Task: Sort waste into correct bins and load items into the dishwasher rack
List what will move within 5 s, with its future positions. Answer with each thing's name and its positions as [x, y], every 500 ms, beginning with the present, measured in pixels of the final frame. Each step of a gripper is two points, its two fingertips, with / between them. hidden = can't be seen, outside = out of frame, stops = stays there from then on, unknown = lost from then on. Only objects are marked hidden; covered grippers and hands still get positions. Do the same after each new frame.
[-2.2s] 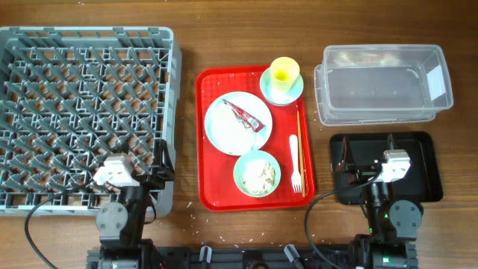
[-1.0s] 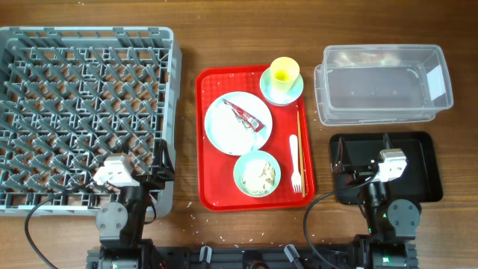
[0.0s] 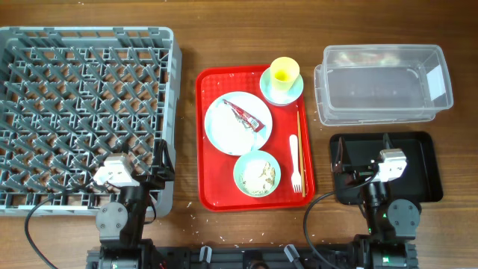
robot's left gripper: [126, 143]/[162, 141] [126, 143]/[162, 141] [126, 143]/[162, 141] [134, 140]/[168, 140] [164, 139]/[188, 156] [166, 120]/[197, 118] [188, 112]/[226, 113] [92, 122]/[124, 95] stops
robot's right gripper: [342, 138]/[382, 135] [342, 138]/[382, 135] [342, 138]/[382, 135] [342, 138]/[382, 135] [342, 138]/[382, 135] [341, 138]/[382, 135] [341, 138]/[382, 135] [336, 138]/[359, 135] [310, 94]/[339, 93] [216, 128]/[242, 117] [215, 135]/[228, 127]

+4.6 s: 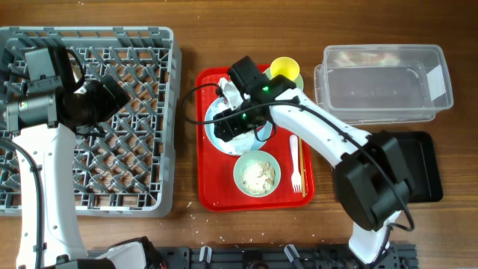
crumpled white napkin: [228, 123] hidden hidden [379, 69] [379, 80] [379, 84] [379, 84] hidden [379, 84] stops
crumpled white napkin: [236, 139] [236, 139] [236, 139] [236, 139] [236, 139] hidden hidden hidden [382, 99] stops
robot's right gripper: [216, 134]/[238, 124] [219, 134]/[231, 126] [227, 125]/[227, 125] [346, 38]/[346, 38] [342, 56]/[367, 64] [219, 131]/[240, 122] [225, 136]/[225, 136] [277, 59]/[278, 59] [345, 57]/[379, 65] [230, 101]/[256, 97] [217, 127]/[231, 139]

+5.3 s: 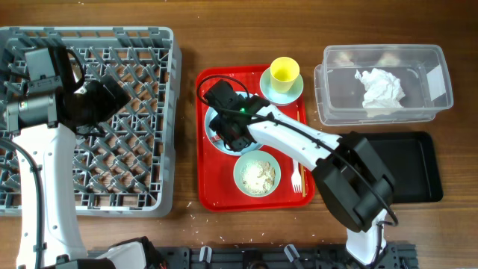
red snack wrapper: [237, 129] [283, 78] [312, 46] hidden [363, 75] stops
robot's left gripper: [92, 122]/[124, 95] [92, 122]/[124, 95] [92, 122]/[124, 95] [92, 122]/[124, 95] [92, 122]/[124, 95] [92, 122]/[124, 95] [178, 97]/[205, 83] [253, 42]/[279, 48] [292, 67]/[305, 82] [293, 82]/[296, 86] [291, 87]/[291, 88]
robot's right gripper: [219, 128]/[230, 140] [228, 127]/[229, 127] [359, 48]/[372, 69] [304, 89]/[331, 97] [227, 106]/[264, 99] [339, 65]/[375, 81] [380, 69]/[414, 93] stops

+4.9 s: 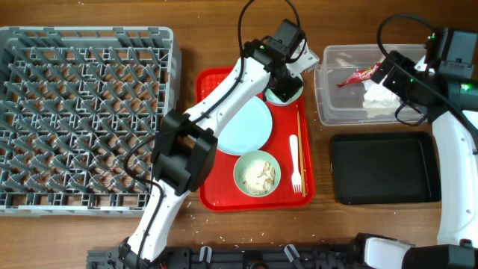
yellow cup: hidden [216, 61] [113, 58] [95, 76] [103, 81] [100, 91] [93, 100] [90, 103] [89, 105] stops
robot's left gripper: [291, 88]/[292, 88] [233, 26]/[233, 26] [89, 55]/[89, 55] [78, 72]/[78, 71] [87, 74]/[87, 74] [76, 89]/[76, 88] [59, 101]/[58, 87] [101, 66]/[102, 65] [90, 88]/[90, 88] [70, 86]/[70, 86] [250, 85]/[282, 95]

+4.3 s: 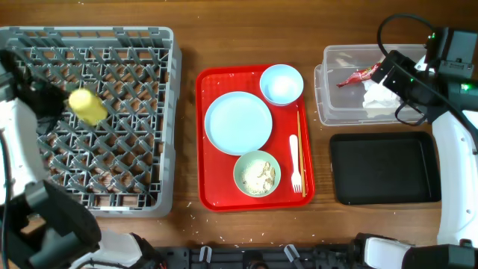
light blue bowl: [282, 85] [281, 87] [280, 89] [277, 91] hidden [119, 42] [97, 49] [81, 69] [80, 76] stops
light blue plate: [238, 123] [238, 124] [237, 124] [235, 126] [232, 131] stops
robot's left gripper: [62, 106]/[62, 106] [211, 65]/[237, 65] [276, 87]/[302, 109] [286, 106]/[293, 114] [288, 96]/[288, 96] [125, 28]/[125, 28] [97, 35]/[97, 34] [47, 66]/[40, 58] [94, 52]/[94, 52] [71, 74]/[71, 74] [56, 82]/[56, 82]

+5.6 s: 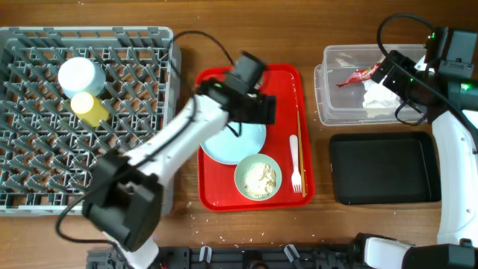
light blue plate: [232, 132] [232, 132] [243, 107] [165, 57] [163, 72] [162, 78] stops
green bowl with food scraps: [258, 177] [258, 177] [258, 177] [258, 177] [258, 177] [258, 177] [258, 177] [258, 177] [258, 177] [258, 177] [268, 169]
robot's left gripper: [240, 108]/[272, 110] [261, 125]/[272, 126] [268, 112]/[268, 112] [169, 39]/[169, 39] [140, 52]/[144, 43] [140, 84]/[157, 70] [282, 140]/[299, 148] [259, 128]/[276, 128] [77, 122]/[108, 90] stops
robot's right gripper: [380, 69]/[414, 92] [380, 69]/[414, 92] [380, 69]/[414, 92] [380, 69]/[414, 92] [380, 69]/[414, 92] [380, 69]/[414, 92] [380, 69]/[414, 92] [380, 69]/[414, 92] [374, 64]/[402, 93] [213, 184]/[241, 178] [234, 189]/[235, 189]

